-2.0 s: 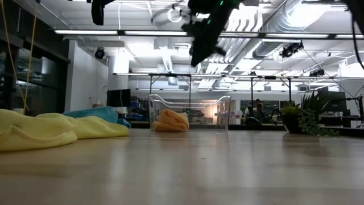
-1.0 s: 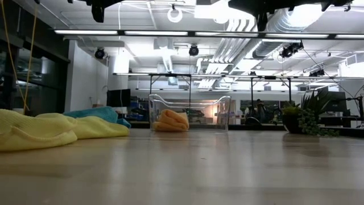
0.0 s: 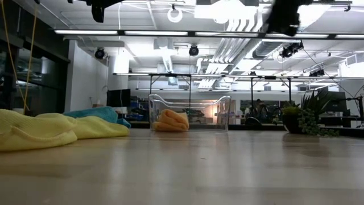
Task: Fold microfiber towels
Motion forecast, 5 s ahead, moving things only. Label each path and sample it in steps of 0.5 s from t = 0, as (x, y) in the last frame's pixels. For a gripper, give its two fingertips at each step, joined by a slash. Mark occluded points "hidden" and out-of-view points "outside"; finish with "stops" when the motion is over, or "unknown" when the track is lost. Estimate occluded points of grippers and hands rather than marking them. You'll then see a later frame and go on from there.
yellow microfiber towel: hidden hidden hidden hidden hidden hidden (350, 105) (225, 115) (184, 115) (172, 112) (172, 112)
robot's left gripper: outside outside outside outside outside outside outside (131, 1)/(131, 1) (137, 53)/(137, 53) (127, 100)/(131, 97) (120, 130)/(126, 127)
robot's right gripper: (274, 26)/(273, 35) outside outside outside outside outside (363, 109)/(363, 109) (189, 64)/(189, 64) (183, 63)/(183, 63) stops

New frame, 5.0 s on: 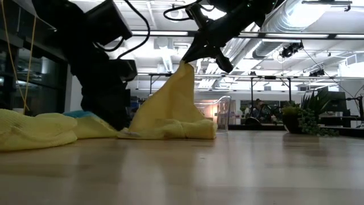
yellow microfiber towel: (172, 112) (172, 112) (172, 112) (172, 112) (172, 112) (172, 112) (172, 112) (175, 108) (182, 77) (180, 52) (173, 34)
crumpled yellow towel: (52, 129) (52, 129) (48, 129) (44, 128) stops
robot's left gripper: (120, 130)/(126, 127) (118, 135)/(125, 130) (100, 139)/(100, 140) (85, 130)/(82, 133) (122, 95)/(125, 90) (114, 131)/(119, 126) (120, 138)/(125, 136) (116, 114)/(116, 114) (122, 48)/(122, 48) (133, 12)/(133, 12) (143, 9)/(143, 9)
robot's right gripper: (182, 62)/(182, 62) (182, 62)/(182, 62) (182, 62)/(182, 62) (182, 62)/(182, 62) (182, 62)/(182, 62) (182, 62)/(182, 62) (182, 62)/(182, 62) (192, 53)/(192, 53) (239, 29)/(239, 29) (236, 10)/(236, 10) outside

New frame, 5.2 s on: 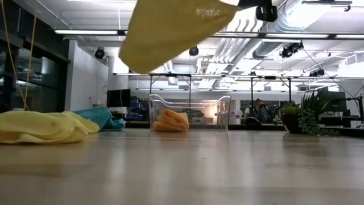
yellow microfiber towel: (169, 27) (290, 69) (207, 73) (221, 100) (212, 100) (202, 115) (193, 117) (193, 117) (191, 116) (188, 114) (186, 105)
robot's left gripper: outside outside (157, 34)/(158, 32) (155, 74)/(155, 70) (138, 75)/(136, 71) (138, 55)/(136, 50) (178, 87)/(178, 84) (198, 109)/(202, 108) (199, 116)/(203, 125) (196, 115)/(199, 120) (184, 103)/(184, 103)
robot's right gripper: (238, 11)/(238, 11) outside outside (230, 27)/(230, 27) outside (181, 64)/(181, 64) (182, 58)/(182, 58) (183, 57)/(183, 57) (182, 56)/(182, 56) (180, 54)/(180, 54) (181, 52)/(181, 52)

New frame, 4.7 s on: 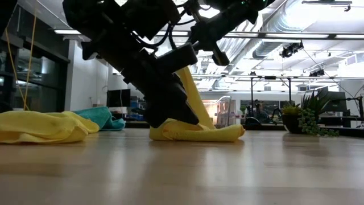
yellow microfiber towel: (187, 114) (185, 100) (183, 85) (175, 68) (185, 66) (193, 75) (195, 86) (197, 96) (210, 106) (202, 114) (184, 116)
robot's left gripper: (196, 120)/(197, 121) (174, 84)/(174, 84) (157, 27)/(157, 27) outside (150, 9)/(150, 9) (154, 23)/(154, 23) (149, 41)/(149, 41) (130, 56)/(130, 56) (128, 76)/(128, 76) (137, 70)/(137, 70) (131, 77)/(131, 77)
robot's right gripper: (180, 54)/(180, 54) (193, 52)/(193, 52) (224, 57)/(224, 57) (233, 20)/(233, 20) (250, 19)/(250, 19) (254, 31)/(254, 31) (254, 35)/(254, 35) (285, 56)/(285, 56) (319, 85)/(319, 85) (307, 87)/(307, 87) (251, 98)/(251, 98)

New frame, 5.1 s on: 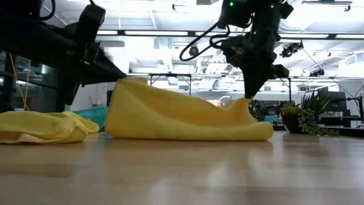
yellow microfiber towel: (181, 117) (182, 120) (183, 124) (184, 128) stops
robot's left gripper: (128, 79)/(128, 79) (123, 95)/(123, 95) (127, 101)/(127, 101) (128, 106)/(130, 105) (137, 89)/(142, 82) (142, 84)/(143, 83) (199, 102)/(199, 102) (184, 128)/(184, 128) (183, 129)/(183, 129) (182, 56)/(182, 56) (159, 91)/(159, 91)
robot's right gripper: (249, 99)/(249, 99) (260, 112)/(260, 112) (253, 111)/(253, 111) (248, 103)/(260, 107) (259, 82)/(267, 88) (263, 107)/(264, 110) (263, 130)/(263, 130) (246, 126)/(246, 126) (236, 118)/(236, 118) (233, 89)/(233, 89) (235, 97)/(235, 97)

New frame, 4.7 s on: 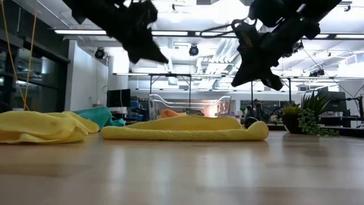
yellow microfiber towel: (185, 129) (185, 129) (186, 129) (188, 129) (189, 129) (191, 130) (191, 131) (192, 132) (192, 133) (195, 133) (196, 133)
robot's left gripper: (167, 63)/(167, 63) (156, 106)/(156, 106) (137, 126)/(137, 126) (135, 121)/(135, 121) (146, 126)/(146, 126) (142, 125)/(142, 125) (137, 118)/(137, 118) (143, 131)/(143, 131) (135, 131)/(135, 131) (147, 111)/(147, 111) (157, 106)/(157, 106)
robot's right gripper: (232, 85)/(232, 85) (235, 119)/(235, 119) (234, 136)/(234, 136) (240, 139)/(240, 139) (243, 141)/(243, 141) (244, 141)/(244, 141) (245, 142)/(245, 142) (245, 142)/(245, 142) (245, 142)/(245, 142) (245, 142)/(245, 142) (248, 111)/(248, 111)

